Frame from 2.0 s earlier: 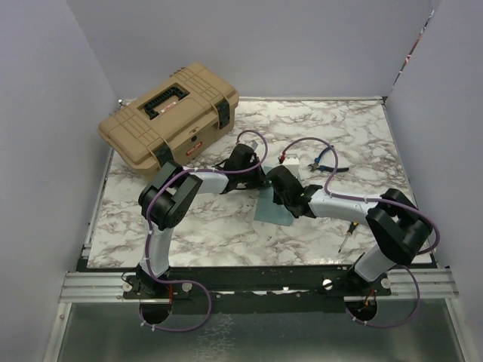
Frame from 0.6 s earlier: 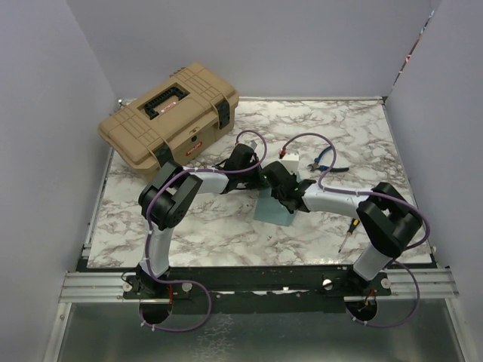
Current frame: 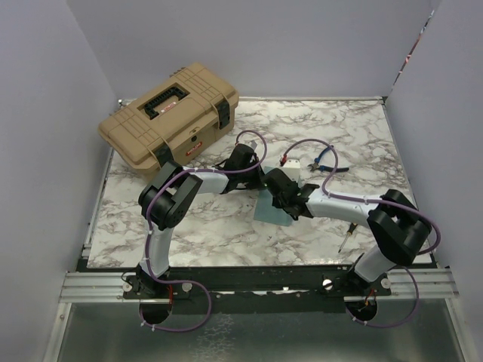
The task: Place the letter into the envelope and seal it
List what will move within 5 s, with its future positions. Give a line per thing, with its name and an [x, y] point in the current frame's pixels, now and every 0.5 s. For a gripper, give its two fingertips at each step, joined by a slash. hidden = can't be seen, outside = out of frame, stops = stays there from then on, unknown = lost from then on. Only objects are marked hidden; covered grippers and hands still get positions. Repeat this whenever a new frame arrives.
green glue stick: hidden hidden hidden hidden hidden hidden hidden [291, 179] [282, 176] [279, 174] hidden
robot's left gripper: [269, 184]/[269, 184] [269, 184]/[269, 184] [268, 184]/[268, 184] [269, 184]/[269, 184] [269, 184]/[269, 184] [269, 184]/[269, 184] [268, 183]/[269, 183] [256, 180]/[275, 177] [261, 177]/[277, 181] [277, 180]/[283, 182] [281, 181]/[282, 181]
robot's right gripper: [277, 198]/[281, 198] [280, 185]/[284, 185] [280, 191]/[284, 192] [279, 199]/[283, 199] [279, 192]/[283, 192] [285, 190]/[288, 190] [285, 176]/[289, 176] [289, 169]/[292, 171] [279, 164]/[282, 166] [273, 165]/[275, 166] [271, 166]/[273, 168]

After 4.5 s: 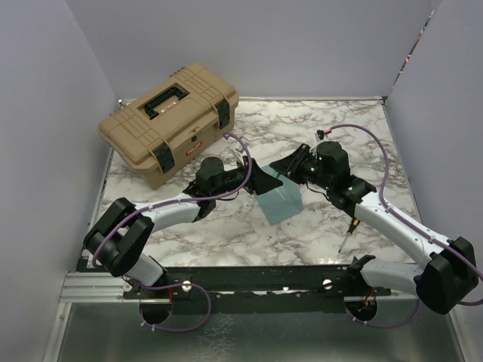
green glue stick: [278, 174] hidden hidden [280, 179] [279, 182] [278, 185] hidden hidden hidden hidden hidden
robot's left gripper: [277, 180]/[283, 182] [281, 181]/[282, 181] [284, 186]/[285, 188] [281, 187]/[281, 188] [277, 191]/[278, 193] [276, 195]/[276, 197] [274, 188]/[276, 201] [259, 173]/[269, 180] [266, 176]/[266, 176] [265, 183]/[265, 183] [265, 182]/[265, 182]
robot's right gripper: [273, 165]/[275, 166] [271, 166]/[273, 168] [271, 173]/[278, 174] [277, 185]/[281, 185] [275, 183]/[280, 182] [271, 186]/[275, 185] [273, 185]/[274, 185] [288, 174]/[291, 174] [278, 180]/[282, 179] [275, 185]/[278, 184] [271, 182]/[274, 181]

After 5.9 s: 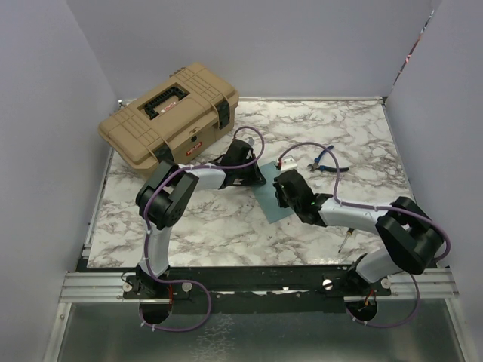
robot's left gripper: [264, 181]/[264, 181] [264, 181]/[264, 181] [264, 180]/[264, 180] [263, 180]/[263, 180] [262, 179]/[263, 179] [248, 180]/[256, 179] [238, 183]/[252, 181] [241, 183]/[255, 181] [249, 172]/[263, 170] [259, 171]/[264, 172] [256, 181]/[256, 181]
robot's right gripper: [278, 193]/[281, 192] [271, 179]/[274, 178] [278, 192]/[282, 191] [268, 181]/[271, 180] [280, 181]/[283, 181] [306, 170]/[309, 172] [316, 173]/[317, 176] [319, 173]/[321, 178] [323, 169]/[328, 181] [324, 165]/[324, 165] [301, 165]/[301, 165]

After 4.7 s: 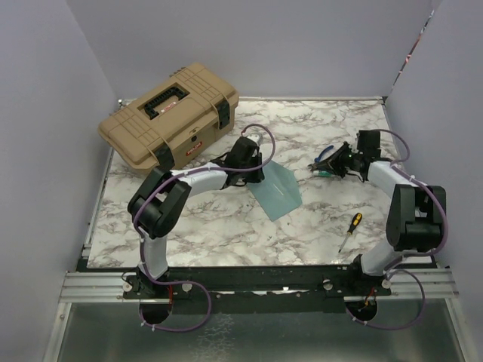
robot's left gripper: [260, 176]/[263, 176] [255, 181]/[255, 181] [255, 181]/[255, 181] [255, 180]/[255, 180] [255, 180]/[255, 180] [256, 180]/[256, 180] [258, 177]/[258, 177] [273, 163]/[273, 163] [271, 172]/[271, 172] [272, 170]/[272, 170] [278, 168]/[279, 168]
robot's right gripper: [317, 165]/[317, 165] [299, 167]/[299, 167] [290, 174]/[290, 174] [282, 184]/[282, 184] [274, 184]/[274, 184] [269, 190]/[269, 190] [269, 190]/[269, 190] [271, 188]/[271, 188] [275, 187]/[275, 187] stops

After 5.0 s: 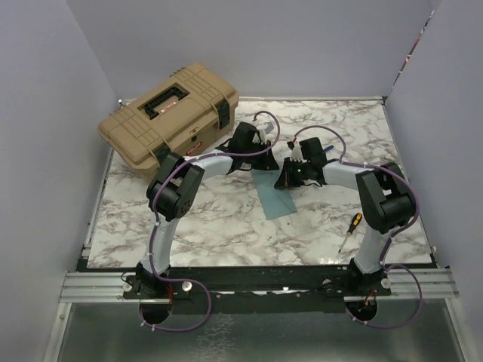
robot's left gripper: [278, 167]/[279, 168] [276, 174]/[276, 174] [272, 174]/[272, 174] [272, 174]/[272, 174] [271, 174]/[271, 174] [271, 174]/[271, 174] [271, 174]/[271, 174] [272, 171]/[272, 171] [269, 168]/[269, 168] stops
robot's right gripper: [276, 186]/[276, 186] [278, 183]/[278, 183] [270, 179]/[270, 179] [270, 183]/[270, 183] [272, 188]/[273, 188] [278, 194]/[278, 193] [283, 202]/[283, 201] [273, 185]/[274, 185] [267, 174]/[268, 174] [266, 170]/[269, 169] [267, 170]/[272, 169]

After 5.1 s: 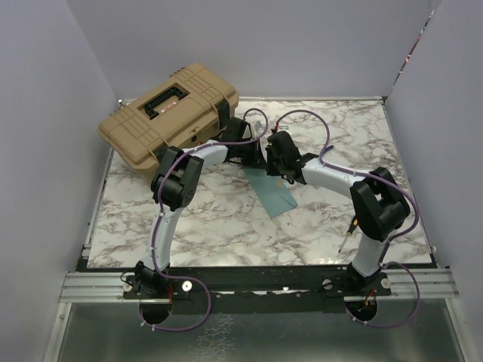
robot's left gripper: [267, 167]/[267, 167] [266, 166]/[266, 166] [266, 166]/[266, 166] [266, 166]/[266, 166] [266, 166]/[266, 166] [266, 166]/[266, 166] [266, 166]/[266, 166] [266, 166]/[266, 166] [265, 159]/[272, 158] [232, 153]/[256, 152] [212, 141]/[238, 139]
robot's right gripper: [267, 168]/[270, 168] [268, 173]/[268, 173] [268, 176]/[268, 176] [269, 184]/[269, 184] [271, 186]/[271, 186] [277, 190]/[277, 190] [283, 196]/[284, 196] [292, 207]/[293, 207] [298, 175]/[300, 176] [311, 179]/[319, 182] [318, 179]/[330, 183]

